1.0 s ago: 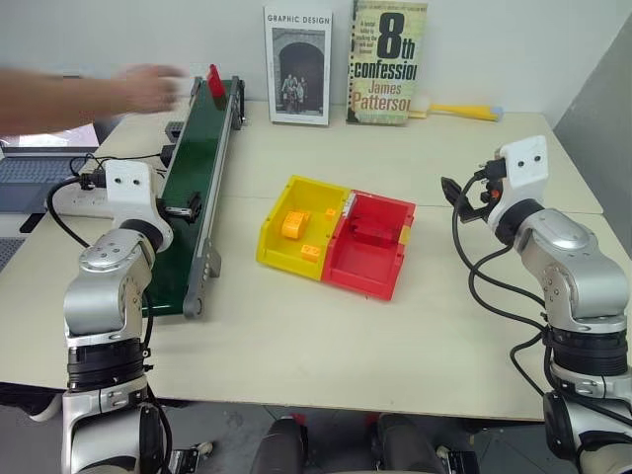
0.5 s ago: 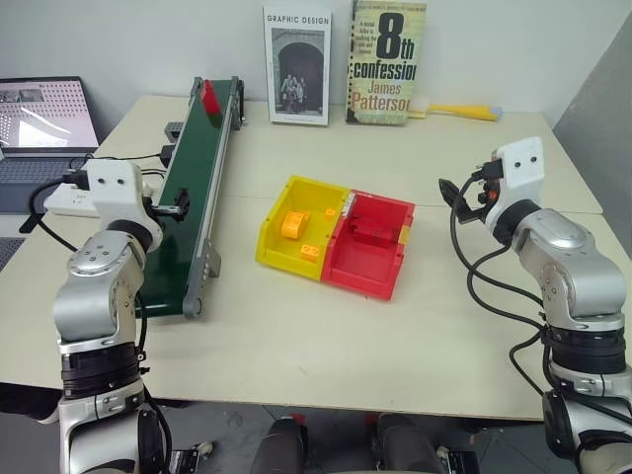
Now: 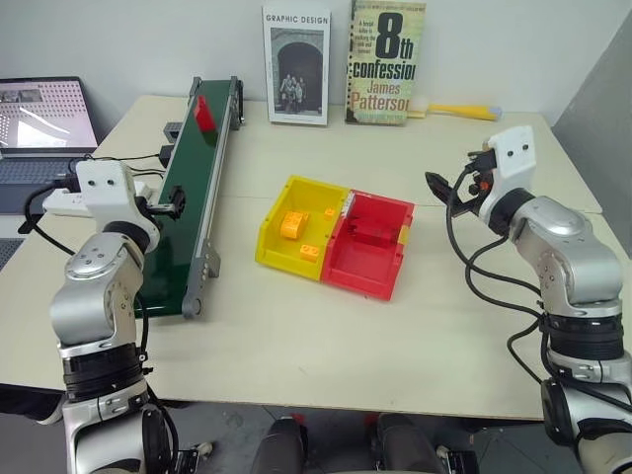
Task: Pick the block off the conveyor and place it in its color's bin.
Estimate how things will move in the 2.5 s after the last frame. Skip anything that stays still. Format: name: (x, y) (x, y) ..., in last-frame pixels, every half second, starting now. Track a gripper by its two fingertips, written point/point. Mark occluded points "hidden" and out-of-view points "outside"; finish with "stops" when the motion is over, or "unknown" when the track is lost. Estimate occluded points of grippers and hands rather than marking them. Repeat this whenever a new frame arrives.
red block: (203, 116) (198, 138) (191, 163) (183, 185) (207, 195) (322, 190)
left gripper: (122, 189)/(179, 189) (142, 186)/(194, 186) (158, 182)/(205, 183) (162, 186)/(201, 185) (204, 187)/(222, 186) (337, 172)/(351, 183)
right gripper: (426, 173)/(431, 184) (392, 157)/(382, 190) (373, 148)/(354, 194) (376, 153)/(358, 199) (387, 164)/(369, 211) (422, 193)/(401, 243)

